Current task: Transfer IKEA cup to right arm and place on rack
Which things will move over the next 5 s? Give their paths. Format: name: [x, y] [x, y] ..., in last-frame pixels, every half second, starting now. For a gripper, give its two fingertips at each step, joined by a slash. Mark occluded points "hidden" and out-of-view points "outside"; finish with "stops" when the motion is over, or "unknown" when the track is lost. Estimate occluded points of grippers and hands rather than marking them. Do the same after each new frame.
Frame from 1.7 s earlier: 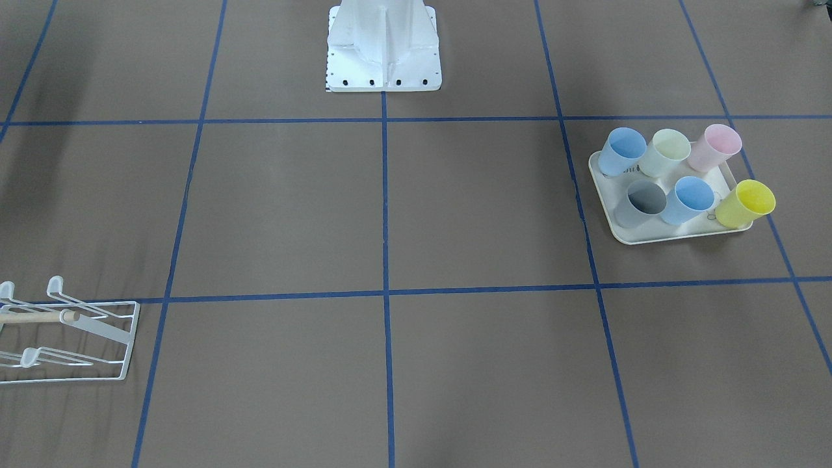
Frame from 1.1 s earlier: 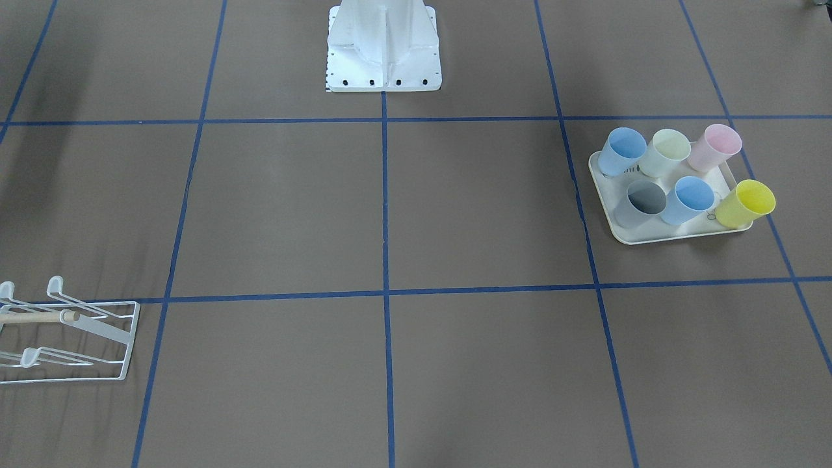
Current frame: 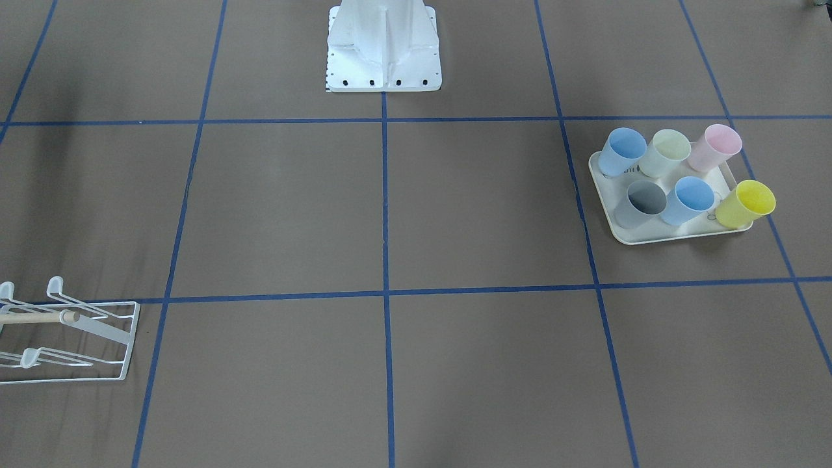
yellow cup: [745, 204] [745, 204] [745, 204] [745, 204] [745, 204] [745, 204] [743, 206] [740, 209] [764, 203] [764, 178] [688, 111]
robot's left gripper: outside outside outside/[786, 169] [823, 209]/[772, 188] [806, 216]/[758, 196] [790, 217]/[757, 203] [770, 214]/[760, 210] [763, 214]/[762, 213] [804, 221]/[803, 221] [811, 185]/[810, 184] [721, 113]/[720, 113]
robot's right gripper: outside [91, 143]/[44, 178] [180, 144]/[136, 177] [213, 141]/[170, 174] [216, 141]/[173, 175] [216, 142]/[173, 176] [215, 143]/[173, 176] [217, 142]/[175, 176] [250, 141]/[210, 179] [297, 143]/[259, 184] [348, 119]/[319, 163]

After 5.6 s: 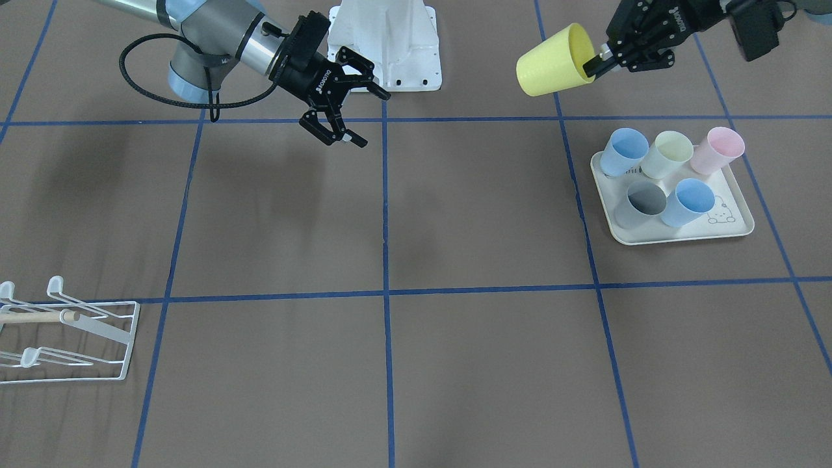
yellow cup: [555, 61] [480, 69] [431, 78] [405, 88] [403, 93] [404, 89] [404, 83] [396, 94] [380, 118] [327, 203] [225, 252]
robot's left gripper: [585, 74]/[585, 73] [501, 78]/[501, 77] [454, 89]/[454, 89] [433, 100]/[432, 99] [431, 104]/[430, 103] [430, 104]/[429, 104] [430, 103]/[429, 102] [442, 109]/[426, 94] [507, 137]/[477, 112] [639, 156]/[603, 133] [793, 151]/[742, 131]
robot's right gripper: [388, 100]/[366, 142] [393, 98]/[373, 141] [396, 94]/[377, 137] [398, 88]/[381, 130] [403, 83]/[386, 125] [406, 81]/[389, 123] [410, 78]/[398, 110] [408, 79]/[397, 110] [385, 114]/[369, 142] [332, 194]/[308, 217] [230, 242]/[201, 262]

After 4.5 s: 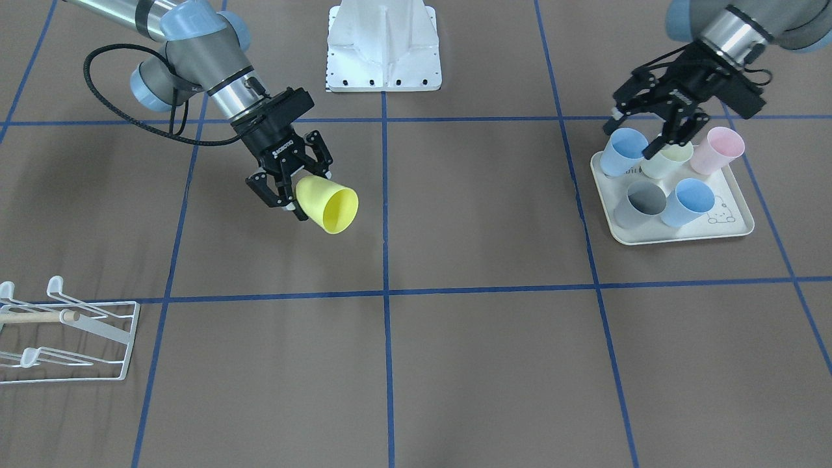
yellow cup: [326, 204] [224, 253] hidden hidden hidden hidden hidden hidden [2, 348] [9, 356] [16, 363]
robot's left gripper: [640, 156]/[605, 133] [794, 150]/[744, 131] outside/[785, 126] stops
robot's right gripper: [331, 195]/[307, 217] [229, 243]/[199, 263] [57, 286]/[35, 314] outside outside outside outside outside outside outside [2, 316]/outside

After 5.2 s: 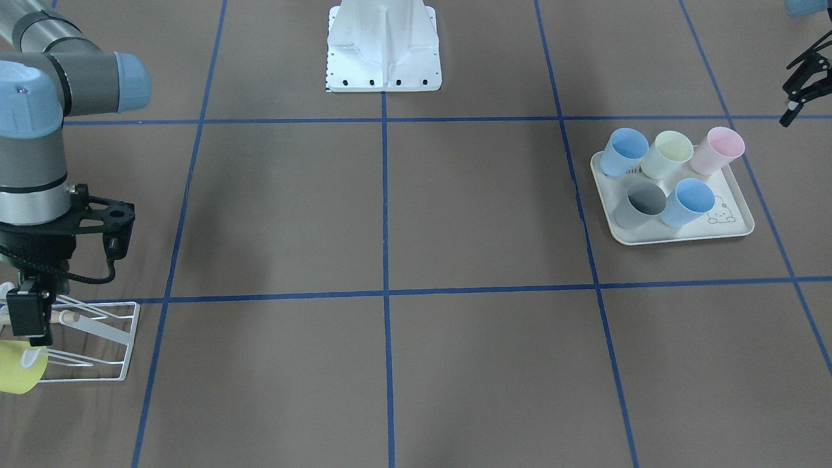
light blue cup: [688, 202] [688, 202] [688, 202] [688, 202] [688, 202] [688, 202] [688, 202] [688, 202] [717, 207] [691, 172] [635, 137]
robot's left gripper: outside/[785, 126] outside/[783, 123] [829, 146]/[775, 130] [797, 165]/[748, 150] [765, 186]/[719, 174] [744, 198]/[701, 188] [718, 208]/[685, 201] [703, 207]/[702, 207] [740, 211]/[739, 211] [726, 188]/[724, 188] [654, 135]/[653, 135]
robot's right gripper: [57, 296]/[42, 343] [189, 233]/[158, 272] [300, 173]/[263, 207] [321, 159]/[286, 193] [325, 156]/[291, 190] [326, 155]/[292, 189] [326, 155]/[293, 188] [327, 154]/[294, 188] [333, 152]/[300, 186] [363, 144]/[336, 178] [396, 137]/[373, 171]

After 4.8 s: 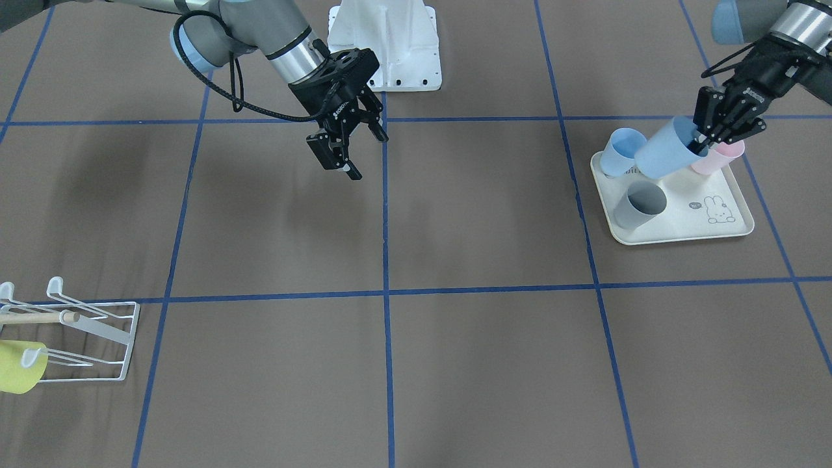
light blue cup: [670, 148] [589, 123] [509, 98] [455, 90] [437, 101] [431, 109] [426, 114] [426, 115] [425, 116] [408, 132] [378, 159]
robot's left gripper: [690, 158]/[688, 158] [593, 114]/[592, 113] [508, 103]/[508, 102] [468, 107]/[467, 106] [451, 118]/[450, 117] [444, 127]/[443, 127] [442, 129]/[441, 128] [441, 127]/[439, 125] [463, 139]/[443, 119] [547, 164]/[516, 143] [697, 163]/[652, 146]
robot's right gripper: [383, 142]/[358, 176] [413, 123]/[394, 158] [422, 112]/[405, 148] [425, 108]/[408, 144] [426, 106]/[409, 143] [426, 105]/[410, 141] [427, 105]/[412, 140] [428, 109]/[416, 137] [427, 111]/[415, 138] [413, 132]/[400, 158] [387, 164]/[368, 188]

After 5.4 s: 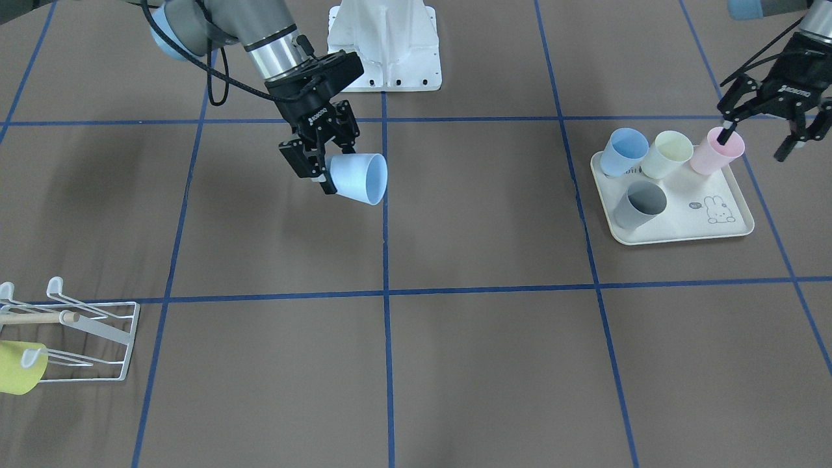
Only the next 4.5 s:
light blue cup: [358, 178] [212, 190] [74, 227] [1, 248] hidden hidden hidden hidden hidden hidden
robot's left gripper: [789, 159]/[734, 144] [812, 158]/[755, 144] stops
robot's right gripper: [339, 172]/[317, 193] [205, 179]/[182, 200] [41, 203]/[23, 231] outside outside outside outside outside outside outside

